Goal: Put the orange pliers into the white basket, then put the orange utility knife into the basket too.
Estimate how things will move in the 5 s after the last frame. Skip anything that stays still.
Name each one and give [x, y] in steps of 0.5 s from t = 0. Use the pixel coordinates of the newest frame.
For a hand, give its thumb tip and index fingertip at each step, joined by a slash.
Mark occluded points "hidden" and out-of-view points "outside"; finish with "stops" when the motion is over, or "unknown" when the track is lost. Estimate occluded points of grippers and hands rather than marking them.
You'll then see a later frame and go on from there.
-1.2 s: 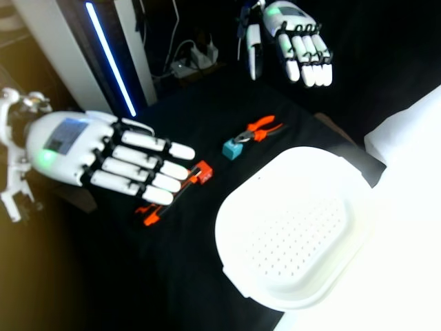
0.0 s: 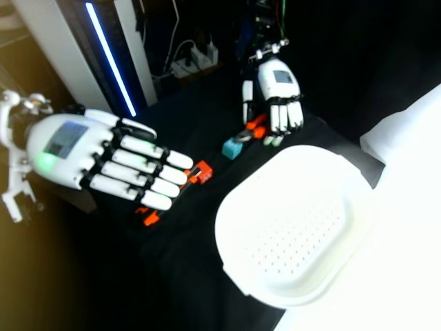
orange pliers: [258, 131] [275, 94] [293, 131] [296, 163] [296, 190] [296, 205] stops
orange and black utility knife: [169, 197] [169, 197] [169, 197] [169, 197] [169, 197] [169, 197] [169, 197] [181, 180] [198, 159] [238, 200] [260, 221]
left robot hand: [154, 136]/[191, 164] [155, 136]/[192, 163] [158, 135]/[196, 159] [161, 139]/[198, 160] [163, 144]/[200, 162] [166, 154]/[203, 172] [172, 171]/[207, 195] [207, 156]/[236, 173] [248, 131]/[280, 147] [277, 172]/[300, 186] [264, 137]/[308, 141]
right robot hand: [247, 123]/[267, 142] [262, 92]/[281, 108] [281, 126]/[305, 146] [283, 130]/[316, 151] [279, 122]/[322, 144] [276, 105]/[321, 124] [272, 76]/[305, 84] [272, 76]/[306, 87] [269, 76]/[306, 90] [271, 79]/[283, 77] [268, 78]/[299, 86]

